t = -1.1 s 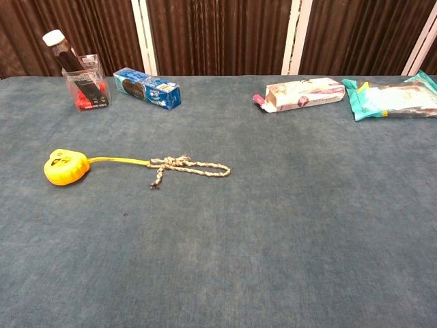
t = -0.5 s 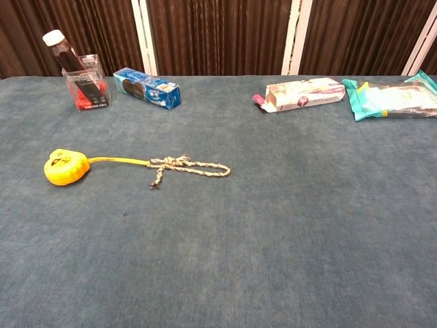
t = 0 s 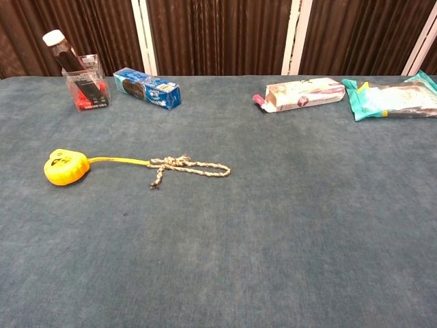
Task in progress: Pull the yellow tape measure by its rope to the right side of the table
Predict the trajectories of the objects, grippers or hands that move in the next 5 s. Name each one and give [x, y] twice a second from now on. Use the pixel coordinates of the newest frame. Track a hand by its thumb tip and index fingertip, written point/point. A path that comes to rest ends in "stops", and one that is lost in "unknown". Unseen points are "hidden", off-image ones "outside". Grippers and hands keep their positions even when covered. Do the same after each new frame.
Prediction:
yellow tape measure: [67, 167] [67, 167] [67, 167] [67, 167] [67, 167] [67, 167] [68, 167] [83, 168] [117, 172] [182, 172] [249, 175]
braided rope loop: [184, 167] [184, 167] [184, 167] [184, 167] [184, 167] [185, 168] [187, 169] [203, 164] [238, 147] [302, 139] [367, 124]
right robot hand: outside [358, 162]/[317, 109] [270, 171]/[242, 134] [237, 177]/[223, 154] [229, 183]/[220, 167] [227, 183]/[223, 174] [229, 181]/[230, 178] [249, 168]/[251, 166] [286, 145]/[288, 143] [347, 130]/[349, 128] [410, 105]/[413, 103]

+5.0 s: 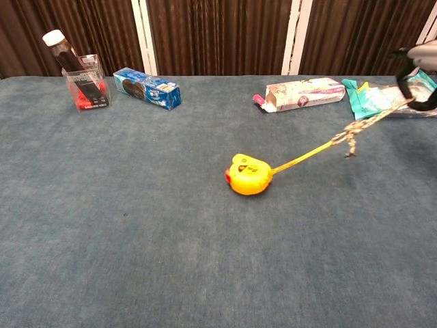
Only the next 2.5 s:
yellow tape measure: [249, 175] [298, 179] [330, 174] [336, 174] stops
braided rope loop: [367, 124] [409, 120] [428, 144] [429, 165] stops

